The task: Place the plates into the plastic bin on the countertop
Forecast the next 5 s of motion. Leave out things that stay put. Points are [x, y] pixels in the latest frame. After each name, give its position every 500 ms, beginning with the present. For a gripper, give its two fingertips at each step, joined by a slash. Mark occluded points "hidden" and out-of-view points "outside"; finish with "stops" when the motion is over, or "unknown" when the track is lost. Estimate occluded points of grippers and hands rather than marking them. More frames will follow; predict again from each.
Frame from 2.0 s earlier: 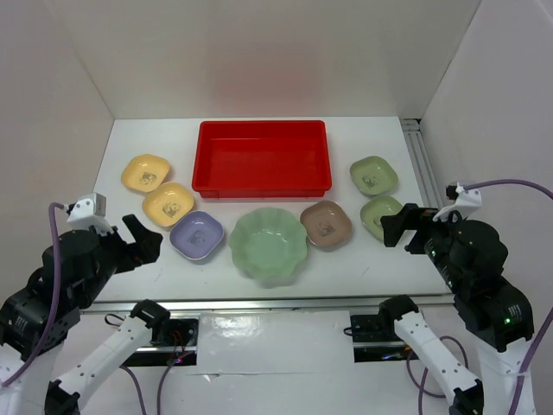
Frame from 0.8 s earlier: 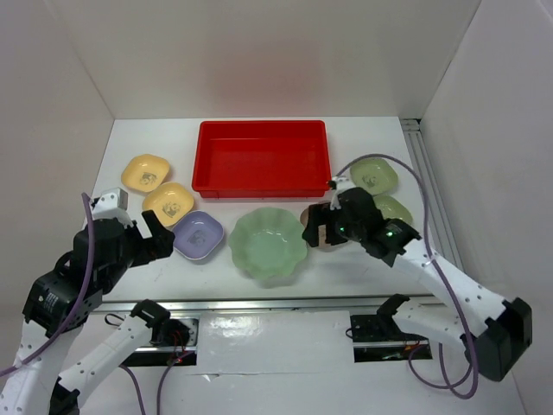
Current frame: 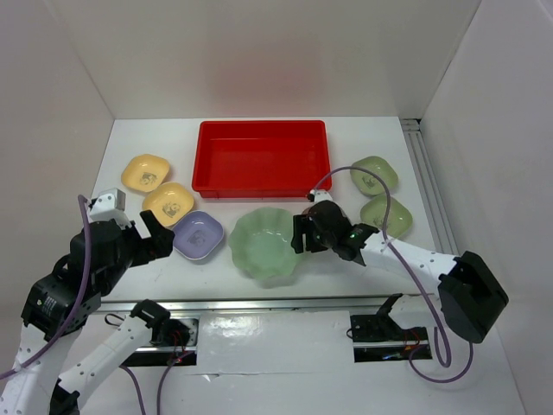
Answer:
large green scalloped plate: [268, 243] [264, 243] [266, 247] [267, 215] [265, 139] [261, 152] [264, 155] stops
robot's left gripper: [140, 239]/[172, 232] [140, 239]/[172, 233] [139, 240]/[171, 234] [140, 239]/[172, 233] [144, 240]/[176, 235] [147, 239]/[179, 234] [148, 239]/[180, 234] [148, 239]/[179, 234] [152, 239]/[183, 235] stops
robot's right gripper: [292, 244]/[313, 240] [295, 245]/[299, 244] [296, 247]/[297, 246] [297, 231]/[297, 231] [293, 139]/[293, 139] [288, 155]/[288, 155] [279, 149]/[297, 154] [308, 120]/[335, 121] [334, 205]/[363, 204] [330, 220]/[354, 220] [337, 223]/[344, 223]

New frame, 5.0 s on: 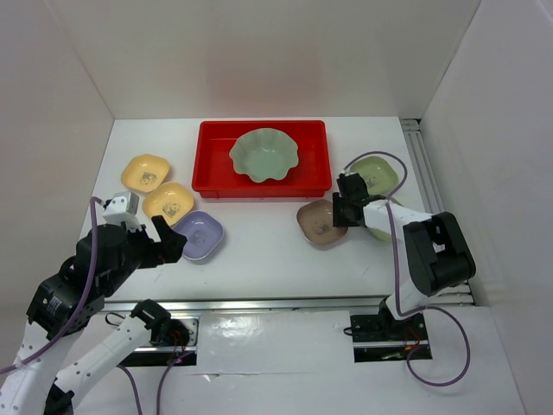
brown square plate: [322, 222] [299, 232] [263, 216] [251, 126] [267, 142] [265, 157] stops
green square plate: [373, 176] [373, 176] [373, 176] [373, 176] [373, 176] [373, 176] [373, 176] [373, 175] [371, 171] [364, 141] [342, 95]
robot's right gripper: [336, 223]/[345, 223] [322, 232]/[323, 232] [291, 221]/[291, 221] [272, 119]/[272, 119] [284, 144]/[285, 144] [269, 145]/[292, 142] [382, 141]/[406, 153] [382, 172]/[403, 184] [392, 183]/[393, 184] [388, 174]/[388, 174] [371, 106]/[371, 106]

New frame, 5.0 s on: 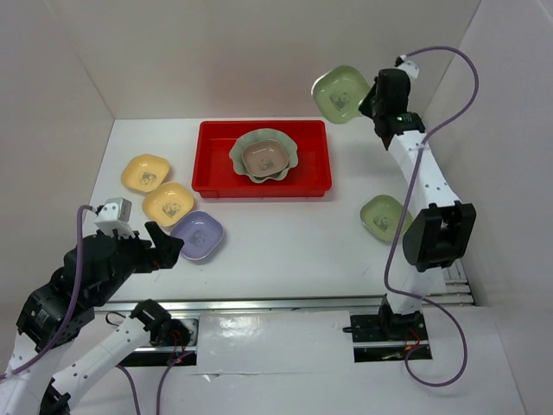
green square plate: [342, 94] [267, 138] [263, 144] [263, 146] [268, 149] [266, 156] stops
green square plate: [386, 218] [386, 218] [386, 218] [386, 218] [386, 218] [386, 218] [386, 218] [386, 218] [388, 216] [388, 192] [315, 134]
robot's left gripper: [152, 241]/[182, 240] [152, 241]/[182, 239] [151, 241]/[182, 239] [150, 242]/[180, 240] [150, 242]/[180, 240] [150, 242]/[180, 240] [150, 242]/[180, 240] [160, 239]/[191, 237] [161, 238]/[192, 234] [171, 233]/[203, 229] [178, 226]/[209, 219]
robot's right gripper: [367, 103]/[367, 103] [289, 134]/[290, 134] [283, 135]/[283, 135] [284, 140]/[285, 140] [279, 137]/[292, 134] [270, 126]/[297, 121] [364, 170]/[392, 180] [366, 201]/[389, 214] [373, 205]/[375, 206] [379, 189]/[379, 189] [294, 114]/[294, 114]

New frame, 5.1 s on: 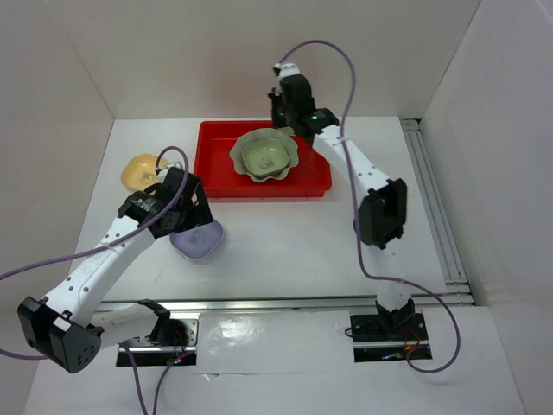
green square plate: [296, 120] [268, 154] [267, 156] [266, 157] [265, 157] [265, 157] [265, 157] [265, 157] [265, 157] [265, 157] hidden
purple square plate: [197, 235] [197, 235] [197, 235] [197, 235] [197, 235] [197, 236] [191, 246] [210, 217] [230, 183] [250, 154] [256, 155]
robot's left gripper: [174, 228]/[205, 219] [147, 234]/[174, 217] [151, 238]/[178, 222] [153, 239]/[179, 223] [162, 264]/[184, 246] [164, 270]/[182, 251] [173, 268]/[181, 260] [189, 255]/[189, 255] [196, 215]/[196, 215] [237, 160]/[237, 160] [253, 162]/[253, 162]
robot's right gripper: [275, 116]/[275, 116] [258, 153]/[258, 153] [250, 154]/[250, 154] [236, 163]/[259, 150] [238, 130]/[267, 117] [244, 143]/[273, 128] [245, 141]/[274, 126] [244, 143]/[274, 128] [278, 122]/[313, 116] [322, 131]/[359, 130] [309, 142]/[345, 137]

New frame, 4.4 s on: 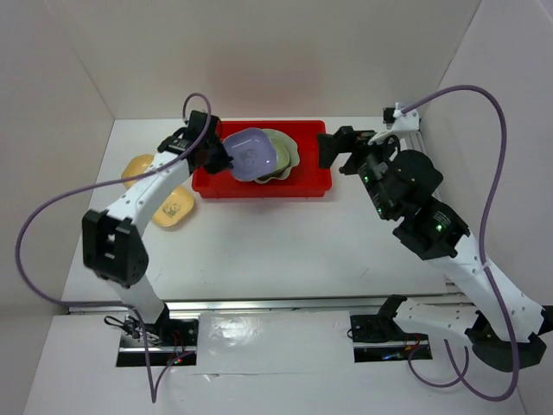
purple square plate: [249, 154] [255, 155] [261, 155] stops
yellow square plate: [168, 204] [168, 204] [168, 204] [168, 204] [168, 205] [168, 205] [165, 208] [157, 210] [149, 199] [212, 159] [268, 128]
robot's left gripper: [230, 166]/[230, 166] [251, 166]/[251, 166] [249, 157]/[260, 148] [214, 155]/[236, 138] [155, 221]/[174, 202] [148, 242]/[165, 223] [148, 246]/[160, 229] [153, 233]/[154, 231] [134, 218]/[135, 217] [200, 147]/[201, 146] [251, 146]/[251, 145]
robot's right gripper: [318, 133]/[355, 131] [313, 140]/[349, 136] [302, 146]/[337, 139] [299, 148]/[334, 141] [290, 160]/[323, 150] [286, 166]/[318, 154] [285, 166]/[318, 154] [285, 167]/[317, 154] [286, 165]/[318, 153] [312, 152]/[344, 145] [317, 149]/[349, 145]

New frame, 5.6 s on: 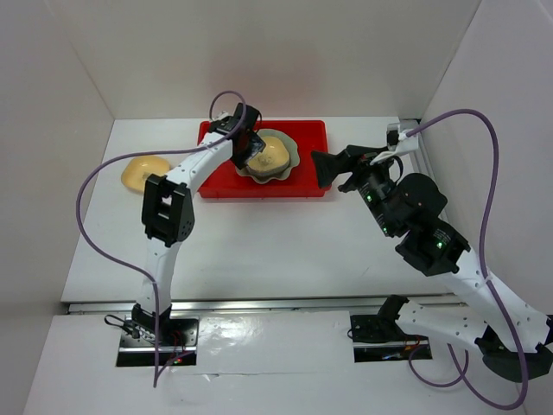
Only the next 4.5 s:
yellow square plate: [145, 173] [145, 173] [145, 173] [145, 172] [146, 168] [149, 134] [201, 113] [266, 130] [265, 134] [266, 153]
robot's left gripper: [246, 163]/[259, 151] [182, 133]/[200, 109] [121, 177]/[133, 153] [136, 203]/[147, 184] [139, 186]/[139, 186] [133, 168]/[133, 168] [200, 128]/[200, 128] [249, 141]/[249, 141] [249, 150]/[249, 150] [242, 158]/[256, 148]
robot's right gripper: [314, 150]/[347, 145] [296, 156]/[329, 149] [292, 169]/[324, 159] [294, 169]/[325, 159] [292, 169]/[324, 159] [295, 168]/[327, 158] [306, 163]/[339, 156] [324, 158]/[357, 152] [316, 160]/[349, 154] [315, 161]/[348, 155]

